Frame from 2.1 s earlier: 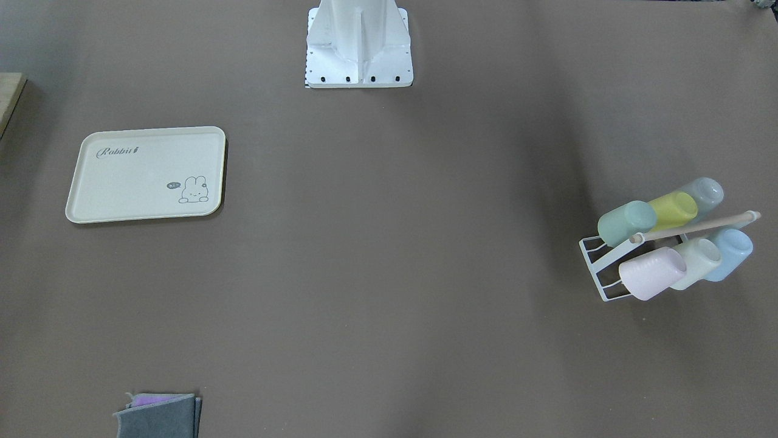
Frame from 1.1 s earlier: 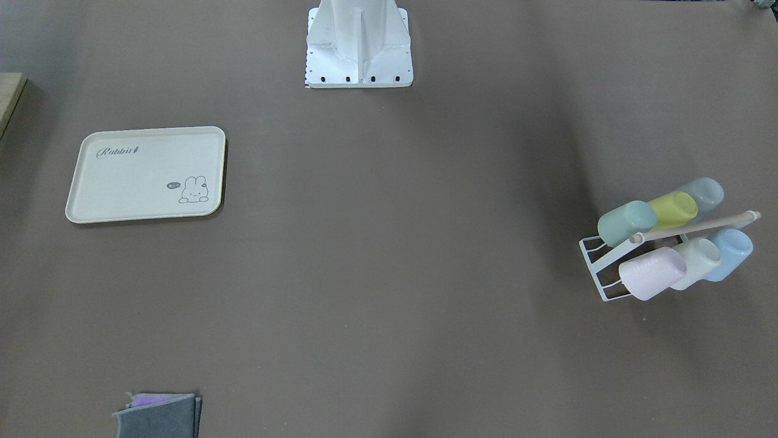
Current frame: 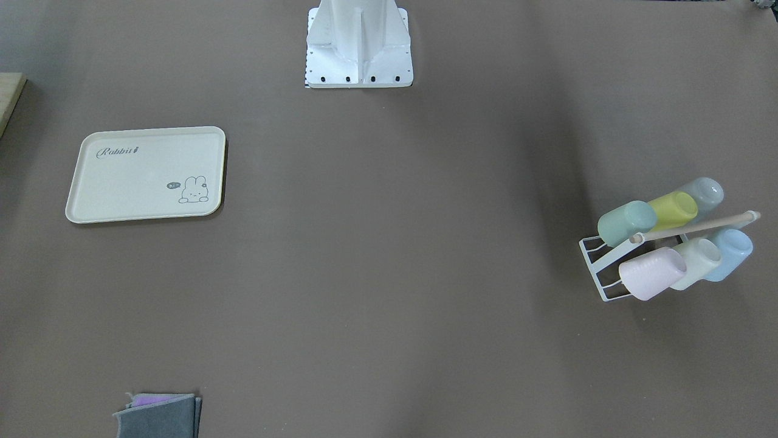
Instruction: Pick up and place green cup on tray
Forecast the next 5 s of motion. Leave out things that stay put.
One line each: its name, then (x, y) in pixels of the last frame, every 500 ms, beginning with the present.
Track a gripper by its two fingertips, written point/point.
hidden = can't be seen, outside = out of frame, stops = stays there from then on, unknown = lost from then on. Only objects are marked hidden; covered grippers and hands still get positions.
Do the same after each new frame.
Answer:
cream rabbit tray: (147, 174) (147, 174) (147, 174) (147, 174) (147, 174) (147, 174) (148, 174) (151, 174) (191, 180) (273, 193) (330, 198)
robot's left gripper: outside outside outside outside outside/(770, 90) outside/(737, 71) (767, 94)/(711, 77) (748, 120)/(695, 100) (729, 132)/(679, 108) (686, 141)/(647, 114) (640, 143)/(615, 115)
robot's right gripper: outside outside (23, 196)/outside (85, 201)/(48, 205) (89, 195)/(55, 200) (88, 189)/(59, 194) (87, 191)/(71, 194) (81, 193)/(79, 193) (102, 202)/(100, 202) (209, 219)/(207, 219) (289, 209)/(287, 209)

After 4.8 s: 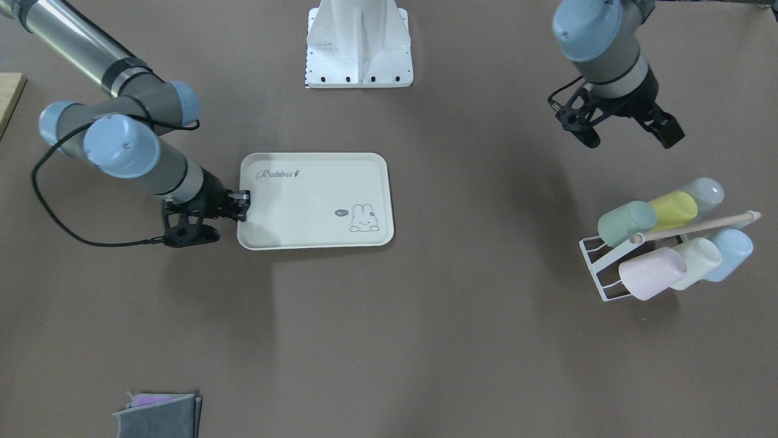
cream rabbit tray: (315, 200) (346, 197) (377, 194) (385, 195) stops
robot's left gripper: (658, 141)/(626, 112) (633, 156)/(614, 128) (620, 164)/(610, 138) (605, 169)/(608, 144) (602, 180)/(612, 155) (605, 187)/(618, 163) (605, 199)/(621, 176) (605, 207)/(623, 184) (601, 215)/(621, 192) (607, 219)/(627, 196) (612, 223)/(632, 200)
robot's right gripper: (260, 214)/(258, 214) (302, 207)/(300, 207) (315, 205)/(313, 206) (317, 207)/(292, 210) (240, 236)/(195, 245) (104, 249)/(48, 267) outside outside outside outside outside

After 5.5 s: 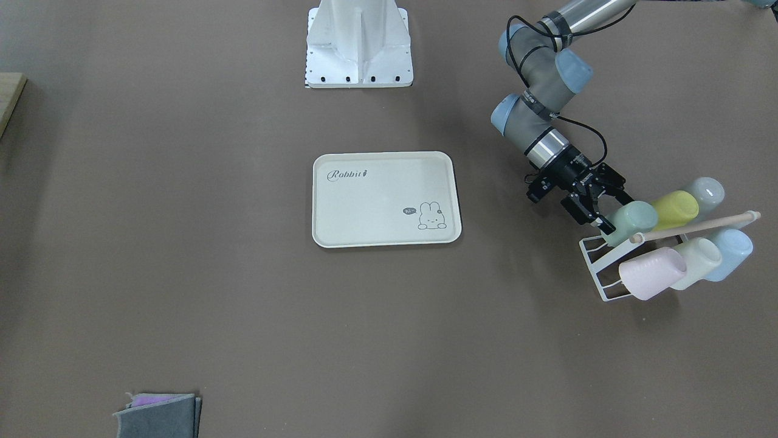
green cup: (628, 223) (629, 223) (630, 224) (631, 225) (631, 225) (631, 225) (627, 222) (623, 215) (618, 199) (620, 185) (623, 171)
white wire cup rack with wooden handle: (663, 248) (663, 249) (664, 250) (665, 251) (665, 251) (665, 251) (662, 250) (658, 248) (649, 244) (646, 242) (643, 241)
robot's left gripper: (614, 230)/(634, 207) (609, 236)/(631, 213) (617, 240)/(638, 216) (624, 246)/(645, 222) (624, 247)/(644, 223) (628, 246)/(643, 228) (623, 241)/(639, 224) (618, 234)/(636, 217) (612, 217)/(632, 201) (613, 206)/(634, 191) (615, 189)/(639, 174)

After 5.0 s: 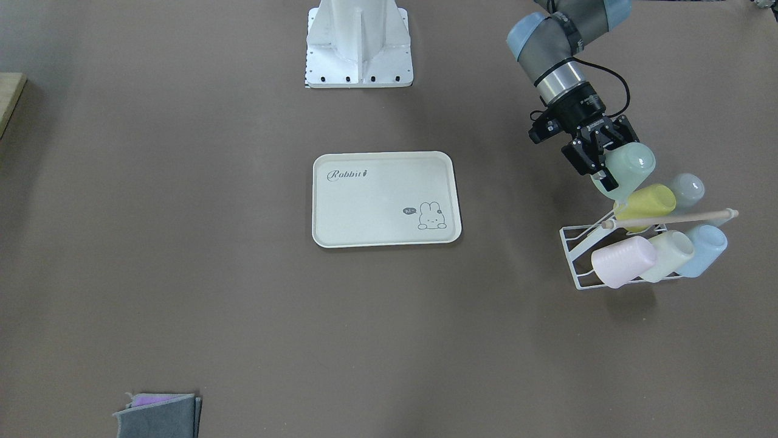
green cup: (624, 170) (600, 162) (577, 153) (552, 147) (522, 150) (489, 153) (448, 156) (407, 159) (395, 162) (393, 165) (386, 169)
robot's left gripper: (616, 187)/(639, 173) (613, 160)/(635, 149) (573, 156)/(587, 151) (546, 159)/(543, 155) (521, 160)/(506, 154) (498, 170)/(474, 161) (466, 180)/(438, 166) (410, 183)/(384, 165) (400, 181)/(378, 160) (397, 184)/(376, 162) (386, 185)/(365, 164)

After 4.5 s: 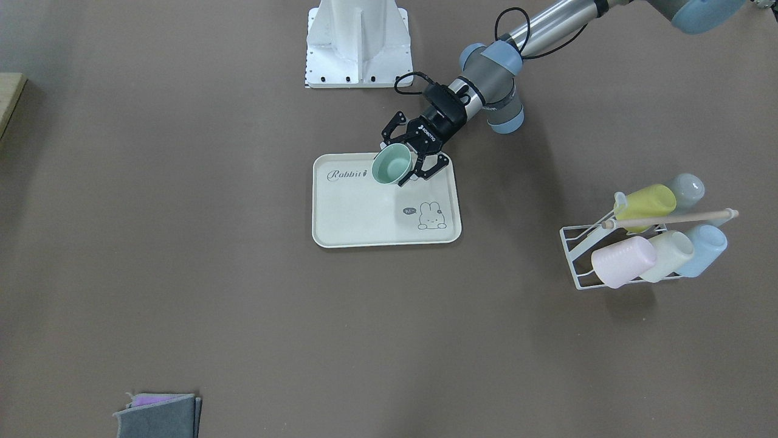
green cup: (394, 164) (386, 169) (378, 174) (375, 176) (377, 175) (379, 174) (383, 174) (390, 176) stops
robot's left gripper: (397, 184)/(376, 162) (387, 185)/(365, 164) (379, 192)/(357, 172) (379, 194)/(358, 173) (383, 191)/(362, 170) (384, 191)/(363, 170) (389, 189)/(360, 159) (385, 178)/(355, 146) (382, 170)/(350, 135) (390, 178)/(350, 144) (390, 159)/(347, 126)

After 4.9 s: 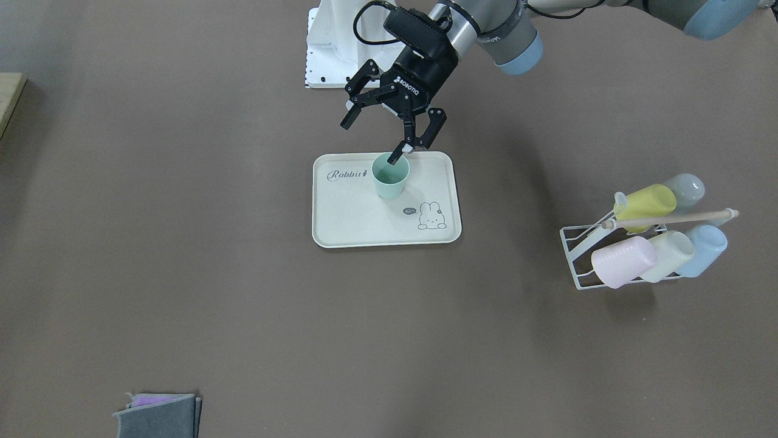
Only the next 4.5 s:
robot's left gripper: (389, 162)/(346, 130) (421, 153)/(376, 122) (536, 171)/(485, 143) (686, 190)/(636, 176) (773, 159)/(731, 156) outside/(771, 130) outside outside outside outside

